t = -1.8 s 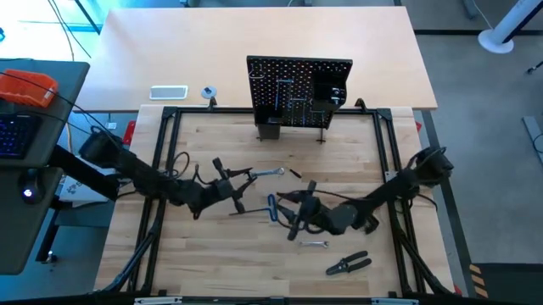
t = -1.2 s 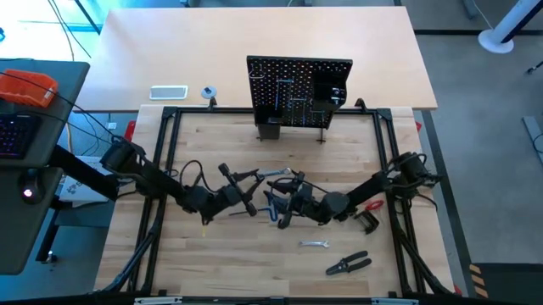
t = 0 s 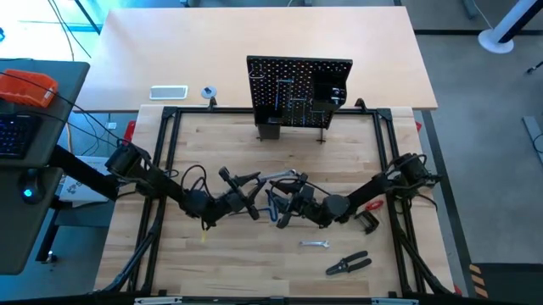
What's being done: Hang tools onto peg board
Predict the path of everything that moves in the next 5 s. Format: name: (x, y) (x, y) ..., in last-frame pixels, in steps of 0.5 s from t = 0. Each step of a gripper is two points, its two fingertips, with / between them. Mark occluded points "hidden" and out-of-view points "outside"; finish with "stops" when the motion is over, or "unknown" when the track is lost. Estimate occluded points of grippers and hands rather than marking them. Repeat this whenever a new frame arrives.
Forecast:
large silver wrench: (277, 175) (277, 179) (277, 179) (276, 179) (276, 180) (275, 180) (274, 180) (271, 180) (268, 182) (266, 188) (267, 191)
robot's left gripper: (262, 174)/(266, 180) (261, 179)/(265, 185) (262, 180)/(266, 186) (263, 181)/(267, 188) (264, 182)/(268, 189) (264, 183)/(268, 190) (264, 183)/(268, 190) (268, 187)/(270, 196) (273, 191)/(273, 196) (274, 197)/(274, 198) (273, 198)/(273, 199)
robot's right gripper: (266, 189)/(269, 182) (266, 184)/(269, 176) (265, 179)/(266, 176) (265, 177)/(265, 177) (265, 177)/(266, 175) (265, 176)/(266, 175) (266, 176)/(266, 176) (266, 177)/(266, 177) (265, 180)/(265, 180) (264, 186)/(265, 186) (259, 188)/(261, 184)

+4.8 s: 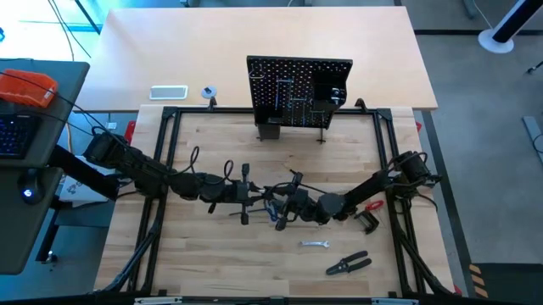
large silver wrench: (266, 191) (267, 191) (277, 174) (289, 157) (302, 141) (310, 137) (320, 140) (322, 147) (315, 150) (310, 143) (307, 136)
robot's left gripper: (273, 198)/(273, 198) (274, 197)/(273, 198) (265, 188)/(264, 201) (262, 196)/(261, 209) (265, 203)/(264, 215) (266, 203)/(264, 215) (266, 202)/(264, 215) (266, 202)/(265, 214) (267, 195)/(266, 208) stops
robot's right gripper: (261, 189)/(264, 184) (261, 186)/(261, 185) (274, 171)/(274, 171) (305, 149)/(305, 148) (308, 141)/(308, 141) (310, 145)/(310, 145) (321, 142)/(321, 142) (320, 159)/(320, 159) (309, 155)/(309, 154) (303, 149)/(303, 149) (301, 143)/(301, 143)

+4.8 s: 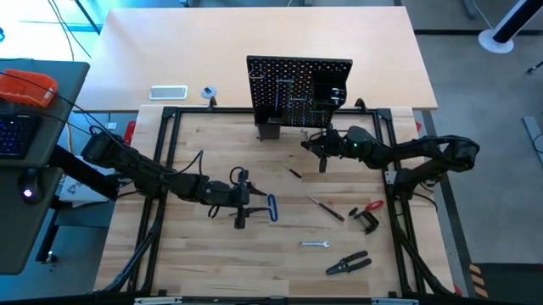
large silver wrench: (307, 138) (308, 134) (305, 130) (306, 127) (304, 126) stops
robot's left gripper: (267, 196)/(267, 208) (267, 196)/(267, 208) (268, 196)/(267, 208) (268, 196)/(267, 208) (268, 196)/(267, 208) (268, 197)/(267, 209) (265, 202)/(264, 214) (271, 218)/(268, 229) (288, 234)/(285, 245) (301, 238)/(298, 249) (303, 243)/(302, 247)
robot's right gripper: (301, 144)/(301, 144) (302, 140)/(302, 140) (300, 135)/(300, 135) (302, 134)/(302, 134) (303, 134)/(303, 132) (300, 138)/(304, 131) (309, 150)/(314, 142) (314, 197)/(315, 187) (316, 241)/(316, 230) (310, 254)/(311, 247) (321, 252)/(322, 247)

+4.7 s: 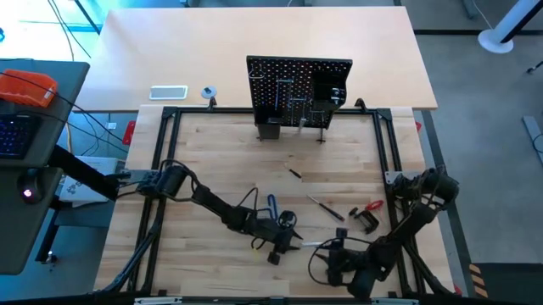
robot's right gripper: (315, 253)/(316, 248) (321, 250)/(322, 245) (326, 245)/(327, 240) (334, 248)/(337, 241) (327, 244)/(328, 234) (325, 242)/(325, 233) (325, 240)/(325, 238) (324, 238)/(324, 237) (322, 238)/(321, 237) (315, 237)/(315, 236) (309, 234)/(309, 233)

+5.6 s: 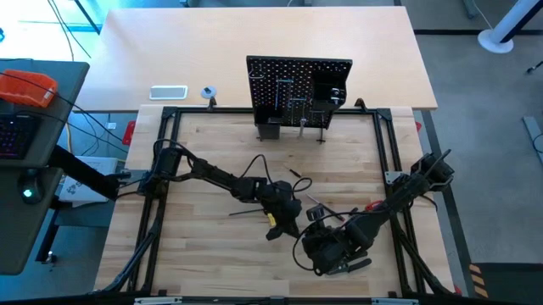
robot's left gripper: (299, 239)/(299, 240) (294, 240)/(294, 240) (288, 238)/(288, 238) (281, 227)/(281, 227) (278, 222)/(278, 222) (275, 222)/(275, 222) (275, 219)/(275, 219) (275, 220)/(275, 220) (275, 222)/(275, 222) (272, 224)/(272, 224) (270, 225)/(270, 225)
robot's right gripper: (305, 233)/(304, 231) (308, 234)/(307, 228) (300, 241)/(299, 231) (302, 241)/(302, 230) (293, 233)/(295, 222) (288, 231)/(291, 220) (293, 233)/(297, 223) (285, 229)/(288, 219) (280, 228)/(282, 221) (276, 233)/(277, 228) (274, 229)/(274, 227)

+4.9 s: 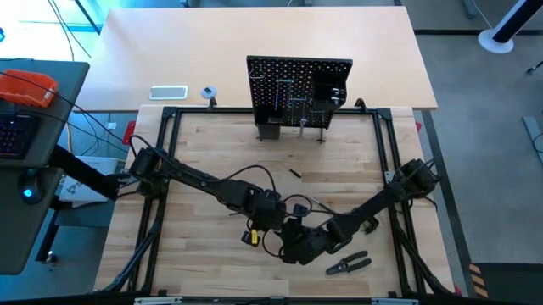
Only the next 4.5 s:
small silver wrench: hidden hidden hidden hidden (305, 223) (309, 211) (306, 198) (300, 189) (289, 184) (281, 185)
robot's left gripper: (270, 224)/(270, 224) (271, 226)/(271, 226) (274, 222)/(271, 228) (276, 214)/(272, 223) (273, 195)/(269, 206) (275, 197)/(272, 209) (285, 197)/(281, 207) (286, 192)/(283, 202) (283, 175)/(282, 185) (281, 177)/(280, 187)
robot's right gripper: (274, 230)/(275, 226) (275, 227)/(275, 227) (280, 229)/(280, 229) (291, 226)/(291, 226) (309, 225)/(309, 225) (320, 211)/(320, 211) (301, 201)/(301, 201) (311, 178)/(311, 178) (290, 185)/(290, 185) (278, 185)/(278, 185)

